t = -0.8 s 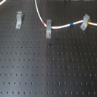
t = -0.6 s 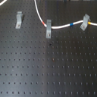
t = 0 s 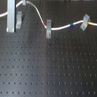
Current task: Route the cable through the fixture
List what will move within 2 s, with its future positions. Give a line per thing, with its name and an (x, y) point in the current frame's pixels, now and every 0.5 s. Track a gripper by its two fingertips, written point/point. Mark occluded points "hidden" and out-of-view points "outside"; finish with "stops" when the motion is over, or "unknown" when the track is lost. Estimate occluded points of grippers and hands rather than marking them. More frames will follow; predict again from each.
white cable with colored bands: (45, 27) (45, 26) (46, 28) (46, 27) (47, 26)
robot gripper: (24, 5)/(25, 3) (21, 5)/(22, 4) (18, 12)/(19, 10) (15, 11)/(15, 9) (12, 14)/(13, 12)

